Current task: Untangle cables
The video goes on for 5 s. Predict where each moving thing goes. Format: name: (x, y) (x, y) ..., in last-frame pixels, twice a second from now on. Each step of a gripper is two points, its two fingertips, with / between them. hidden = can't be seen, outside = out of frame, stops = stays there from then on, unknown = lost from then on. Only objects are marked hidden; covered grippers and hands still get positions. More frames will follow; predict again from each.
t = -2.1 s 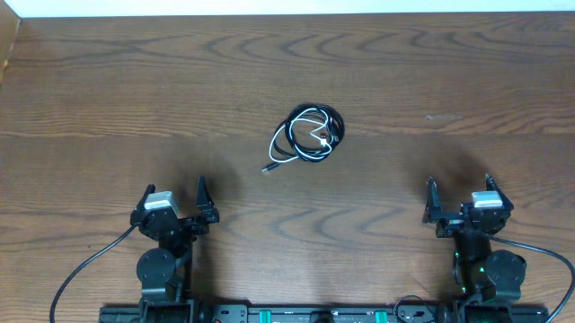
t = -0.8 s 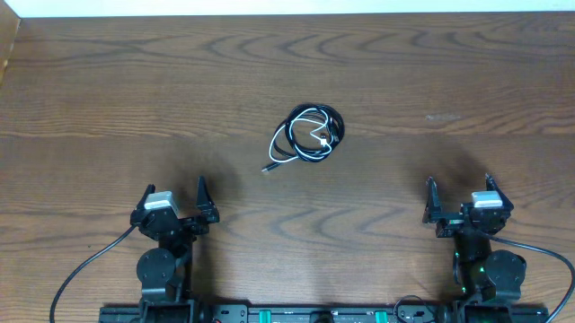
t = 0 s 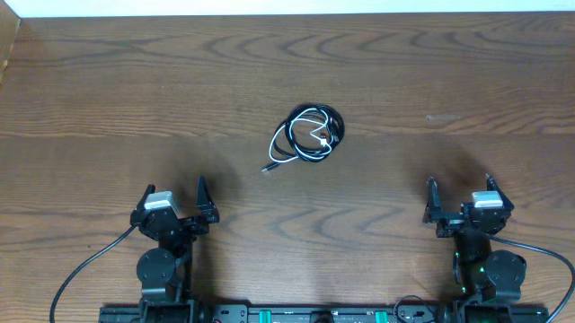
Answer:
robot's left gripper: (155, 186)/(203, 180) (157, 176)/(207, 174) (150, 97)/(205, 98) (145, 64)/(203, 64) (155, 75)/(210, 76) (169, 77)/(204, 77) (240, 104)/(275, 107) (252, 128)/(289, 136) (266, 117)/(301, 126) (273, 127)/(304, 134) (272, 126)/(302, 132)
robot's right gripper: (432, 181)/(484, 178) (441, 172)/(497, 169) (459, 152)/(520, 148) (425, 115)/(473, 109) (414, 127)/(457, 119) (423, 120)/(457, 116) (409, 130)/(451, 128) (403, 137)/(442, 135) (386, 142)/(420, 138) (377, 146)/(411, 139) (376, 146)/(410, 140)

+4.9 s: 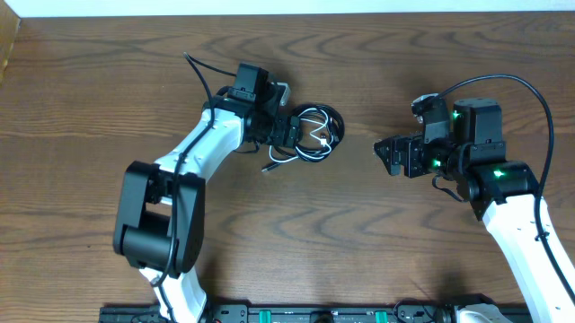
white cable: (305, 137) (305, 137) (301, 131) (297, 124) (303, 111) (331, 131) (327, 114) (326, 104) (324, 109) stops
thick black cable: (311, 134) (311, 134) (304, 127) (296, 118) (297, 103) (327, 122) (325, 103) (322, 91) (320, 96) stops
thin black cable: (315, 132) (315, 132) (309, 124) (302, 115) (303, 99) (334, 117) (330, 99) (327, 87) (326, 92) stops
robot's left gripper: (271, 131)/(302, 136) (273, 109)/(301, 114) (275, 126)/(298, 129) (286, 116)/(287, 116) (301, 92)/(302, 93) (333, 110)/(335, 110) (332, 94)/(333, 95) (321, 80)/(323, 80) (319, 85)/(320, 86) stops
robot's right gripper: (376, 146)/(410, 140) (376, 146)/(410, 140) (376, 146)/(410, 139) (388, 143)/(401, 140) (385, 135)/(394, 133) (372, 110)/(395, 102) (366, 119)/(391, 111) (361, 112)/(387, 101) (358, 99)/(381, 89) (343, 106)/(365, 94) (345, 104)/(368, 93)

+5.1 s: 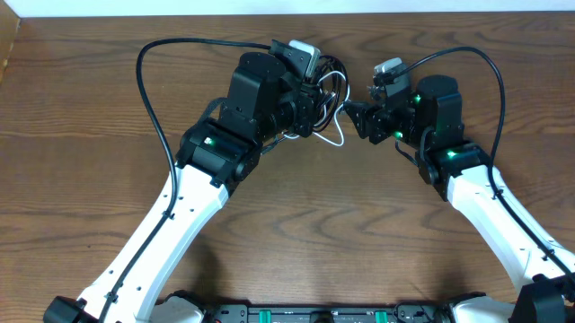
white cable: (323, 110) (332, 120) (340, 125) (347, 125) (350, 125) (349, 124) (349, 124) (350, 124) (350, 124) (349, 128) (349, 117)
thick black cable: (320, 97) (329, 105) (338, 113) (343, 118) (346, 120) (346, 120) (346, 120) (346, 120) (345, 120) (344, 119) (341, 108)
thin black cable: (326, 93) (335, 102) (344, 110) (350, 113) (353, 115) (353, 115) (353, 115) (354, 115) (353, 115) (353, 113) (351, 102)
robot's left gripper: (318, 86)/(320, 87) (331, 94)/(333, 95) (339, 99)/(341, 100) (318, 87)/(355, 105) (295, 87)/(330, 99) (291, 114)/(319, 122) (294, 128)/(324, 136) (322, 115)/(351, 129) (327, 117)/(352, 129) (344, 117)/(345, 117) (344, 107)/(345, 108)
robot's right gripper: (345, 104)/(368, 93) (348, 96)/(366, 86) (358, 90)/(358, 90) (361, 94)/(361, 94) (363, 95)/(363, 95) (363, 96)/(363, 96) (363, 97)/(363, 97) (363, 99)/(363, 99) (363, 101)/(363, 101) (359, 106)/(368, 102) (345, 116)/(382, 101)

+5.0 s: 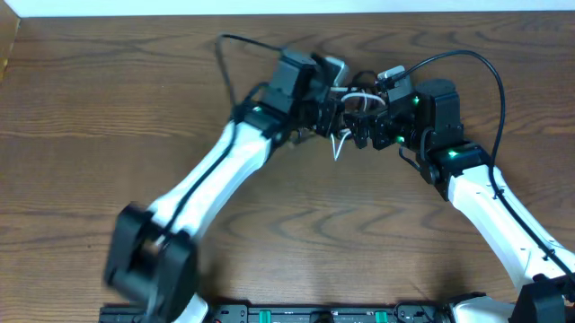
white cable: (349, 117) (335, 104) (317, 107) (321, 104) (325, 101) (329, 98) (330, 98) (332, 97) (332, 98) (325, 110) (312, 135)
thick black cable: (341, 108) (329, 97) (316, 95) (319, 93) (322, 91) (325, 89) (326, 89) (328, 89) (329, 89) (322, 104) (307, 138)
thin black cable: (351, 102) (341, 92) (328, 89) (331, 87) (335, 85) (338, 83) (339, 82) (340, 82) (341, 84) (333, 100) (320, 138)
robot's left gripper: (344, 107)/(345, 108) (330, 84)/(332, 85) (318, 83)/(320, 84) (316, 82)/(318, 82) (320, 78)/(322, 79) (327, 74)/(329, 75) (327, 74)/(329, 74) (328, 74)/(329, 75) (332, 75)/(333, 75) (316, 67)/(342, 79) (302, 68)/(339, 82)
robot's right gripper: (345, 116)/(382, 101) (345, 117)/(382, 102) (333, 115)/(365, 96) (316, 126)/(334, 113) (308, 131)/(330, 115) (311, 123)/(328, 111) (321, 115)/(321, 115) (308, 123)/(333, 106) (314, 119)/(323, 113) (319, 116)/(319, 116) (319, 116)/(319, 116)

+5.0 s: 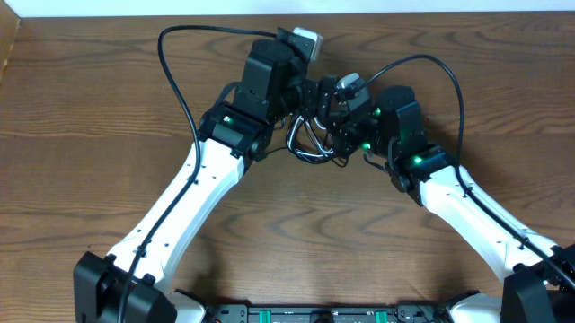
white cable: (312, 135) (313, 133) (316, 130) (318, 129) stops
thick black cable: (307, 138) (307, 136) (309, 133) (312, 132) (316, 132) stops
thin black cable: (320, 138) (320, 136) (323, 133) (326, 132) stops
robot's left gripper: (302, 68)/(339, 82) (261, 84)/(299, 92) (261, 96)/(296, 104) (266, 101)/(300, 109) (269, 103)/(302, 111) (278, 98)/(312, 107) (279, 103)/(311, 114) (282, 107)/(312, 116) (294, 110)/(302, 113) (290, 107)/(312, 115) (292, 105)/(311, 112)

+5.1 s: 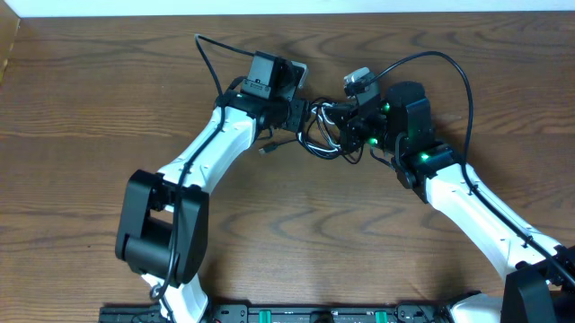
white cable: (322, 127) (319, 127) (315, 121) (313, 123) (325, 120) (354, 118) (401, 114) (452, 108) (491, 134) (529, 160) (568, 187)
thick black cable: (316, 130) (314, 129) (308, 123) (291, 121) (296, 121) (307, 121) (324, 120) (344, 119) (356, 135) (369, 150) (381, 165)
thin black cable: (330, 131) (328, 129) (321, 121) (315, 121) (327, 121) (351, 120) (392, 119) (438, 118) (444, 128) (450, 138) (456, 149)
robot's left gripper: (292, 108)/(311, 114) (301, 114)/(302, 114) (300, 104)/(301, 104) (289, 94)/(291, 95) stops
robot's right gripper: (328, 110)/(328, 110) (328, 110)/(328, 110) (329, 110)/(329, 110) (342, 105)/(342, 105) (373, 103)/(373, 103) (417, 99)/(417, 99) (466, 99)/(466, 99) (548, 99)/(548, 99) outside outside outside

